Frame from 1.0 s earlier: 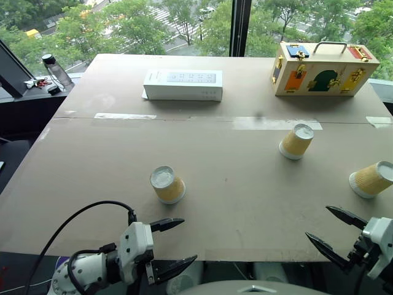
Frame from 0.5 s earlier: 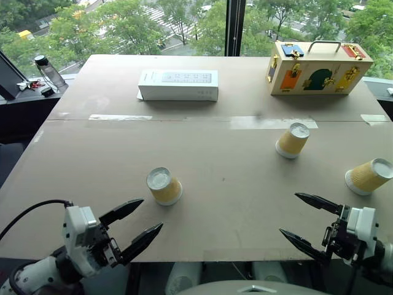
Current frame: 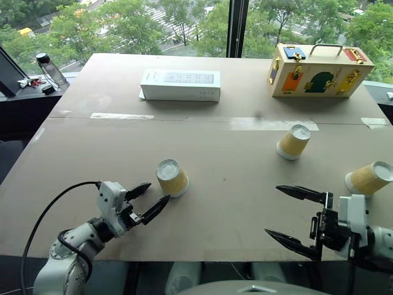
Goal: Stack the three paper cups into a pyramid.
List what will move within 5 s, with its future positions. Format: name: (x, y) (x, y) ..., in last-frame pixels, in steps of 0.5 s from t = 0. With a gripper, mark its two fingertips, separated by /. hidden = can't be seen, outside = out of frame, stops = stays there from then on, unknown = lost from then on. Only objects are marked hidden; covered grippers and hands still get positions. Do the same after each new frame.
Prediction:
yellow paper cup: (173, 178) (176, 175) (183, 170) (209, 151) (216, 158) (216, 158) (214, 158) (209, 159) (213, 159) (208, 158) (208, 158)
yellow paper cup: (368, 179) (370, 179) (370, 179) (370, 179) (370, 179) (371, 179) (368, 177) (314, 165) (251, 161) (235, 160) (239, 157)
left gripper: (152, 183)/(170, 195) (165, 178)/(180, 192) (174, 162)/(188, 171) (203, 144)/(215, 154) (211, 144)/(222, 163) (209, 154)/(213, 183) (227, 163)/(227, 199) (204, 156)/(212, 184) (168, 167)/(175, 191) (161, 171)/(167, 199) (165, 165)/(172, 193)
right gripper: (275, 187)/(264, 229) (277, 184)/(265, 226) (279, 183)/(265, 223) (289, 175)/(268, 208) (297, 175)/(271, 203) (377, 163)/(351, 152) (384, 163)/(362, 167) (332, 152)/(308, 159) (260, 144)/(244, 160) (242, 143)/(228, 160) (261, 121)/(241, 144)

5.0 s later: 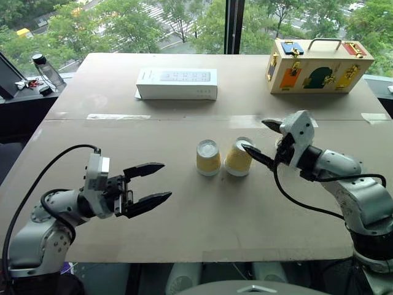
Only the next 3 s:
yellow paper cup: (239, 157) (234, 163) (234, 163) (233, 163) (232, 163) (233, 164) (235, 165)
yellow paper cup: (292, 140) (290, 140) (291, 139) (275, 135) (236, 136) (223, 140) (225, 140)
left gripper: (165, 165)/(172, 193) (169, 160)/(176, 189) (170, 162)/(177, 190) (166, 165)/(174, 193) (155, 171)/(164, 196) (153, 172)/(164, 196) (156, 171)/(169, 193)
right gripper: (261, 121)/(241, 144) (305, 115)/(279, 127) (302, 121)/(282, 130) (285, 118)/(266, 130) (242, 114)/(226, 135) (242, 116)/(227, 144) (270, 116)/(254, 147)

